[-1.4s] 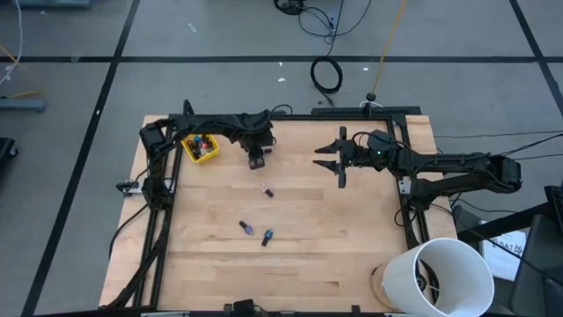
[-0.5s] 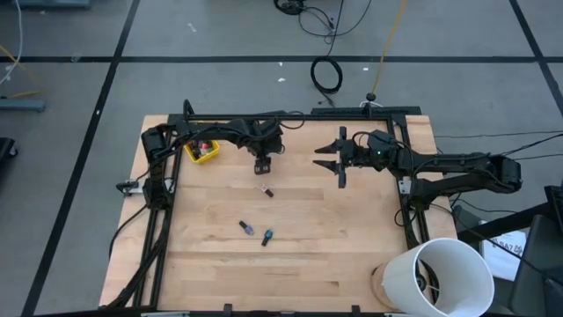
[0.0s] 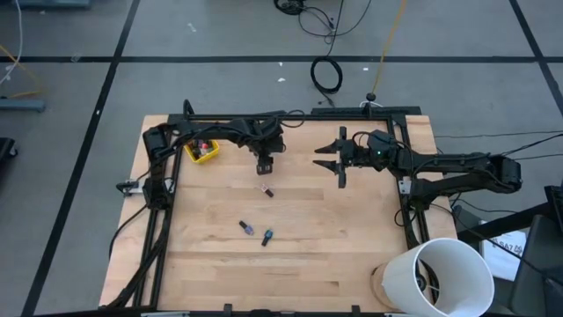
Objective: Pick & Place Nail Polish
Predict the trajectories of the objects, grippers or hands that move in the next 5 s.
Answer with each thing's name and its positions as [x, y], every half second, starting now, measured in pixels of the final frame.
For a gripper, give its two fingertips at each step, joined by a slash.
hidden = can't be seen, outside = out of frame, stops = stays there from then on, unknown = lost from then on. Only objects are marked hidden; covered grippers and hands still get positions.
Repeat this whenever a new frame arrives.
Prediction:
robot's left gripper: [271, 153]/[272, 162] [267, 153]/[267, 162] [268, 156]/[268, 161] [269, 157]/[269, 159] [272, 143]/[272, 144] [258, 142]/[259, 143] [232, 139]/[233, 140] [199, 124]/[201, 124] [194, 127]/[197, 127] stops

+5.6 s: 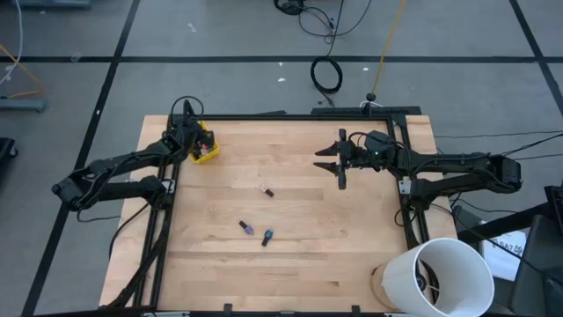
robot's left gripper: [188, 130]/[203, 130] [219, 141]/[229, 147] [249, 190]/[246, 202] [248, 219]/[243, 229] [245, 220]/[241, 229] [245, 219]/[242, 228] [244, 222]/[243, 224] [247, 218]/[246, 223] [251, 212]/[250, 219] [252, 214]/[251, 221] [258, 206]/[259, 216]

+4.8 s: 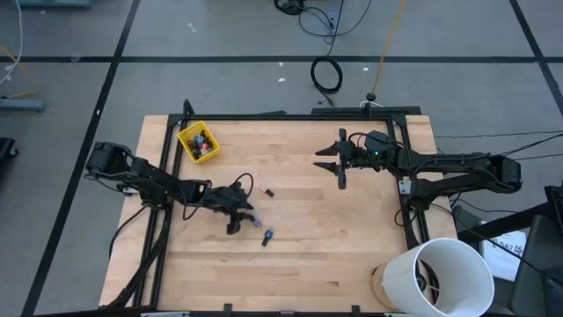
purple nail polish bottle: [255, 222] [256, 222] [256, 222] [256, 220] [257, 218] [260, 194] [248, 164] hidden hidden hidden hidden
robot's left gripper: [255, 210]/[255, 218] [257, 213]/[254, 227] [257, 216]/[253, 230] [257, 219]/[253, 230] [257, 219]/[256, 224] [264, 192]/[264, 197] [249, 159]/[253, 163] [228, 143]/[232, 145] [201, 134]/[206, 135] [191, 136]/[196, 136] [187, 136]/[199, 135]

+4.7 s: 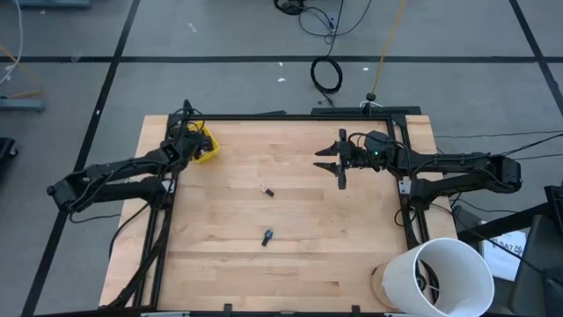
pale pink nail polish bottle: [267, 190] [267, 190] [267, 190] [267, 190] [267, 190] [267, 190] [268, 184] [268, 170] [264, 167] stops
robot's left gripper: [188, 136]/[198, 135] [187, 136]/[200, 135] [189, 136]/[201, 133] [189, 135]/[202, 133] [203, 135]/[214, 134] [205, 135]/[216, 135] [221, 138]/[230, 140] [242, 148]/[246, 153] [248, 157]/[251, 164] [261, 162]/[263, 168] [273, 167]/[275, 174]
robot's right gripper: [314, 163]/[314, 154] [304, 167]/[305, 159] [277, 191]/[279, 180] [269, 197]/[271, 187] [270, 198]/[272, 188] [271, 194]/[272, 190] [273, 188]/[273, 185] [276, 170]/[276, 168] [266, 167]/[267, 164] stops

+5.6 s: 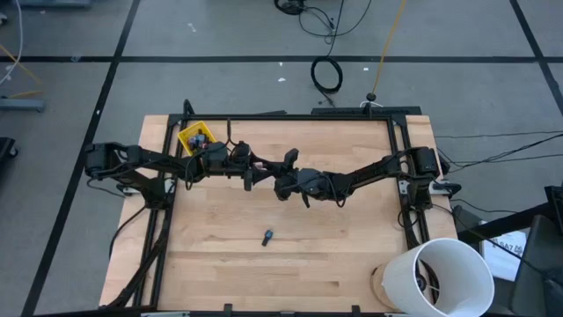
pale pink nail polish bottle: [261, 166] hidden hidden hidden hidden hidden hidden hidden hidden hidden [210, 145]
robot's left gripper: [273, 165]/[275, 174] [273, 168]/[273, 169] [271, 161]/[271, 162] [258, 150]/[259, 152] [218, 136]/[220, 137] [204, 138]/[206, 138] [202, 138]/[206, 138] [195, 138]/[205, 138] [200, 138]/[213, 139] [223, 143]/[232, 148] [249, 180]/[249, 190]
robot's right gripper: [267, 164]/[268, 162] [268, 164]/[268, 162] [275, 170]/[278, 159] [305, 154]/[312, 144] [315, 152]/[321, 143] stops

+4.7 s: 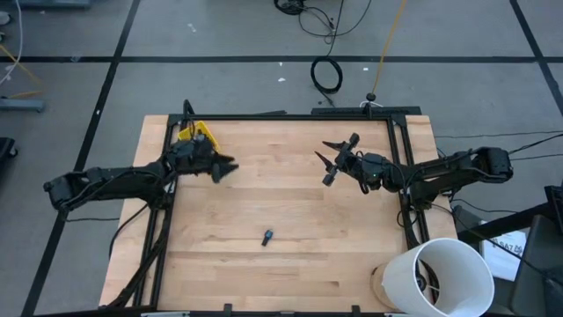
robot's left gripper: [236, 159]/[240, 165] [254, 201]/[256, 214] [263, 223]/[269, 236] [261, 234]/[268, 245] [254, 223]/[259, 236] [257, 221]/[260, 235] [266, 229]/[273, 241] [258, 228]/[267, 239] [267, 227]/[269, 241] [269, 226]/[270, 241] [270, 231]/[271, 237]

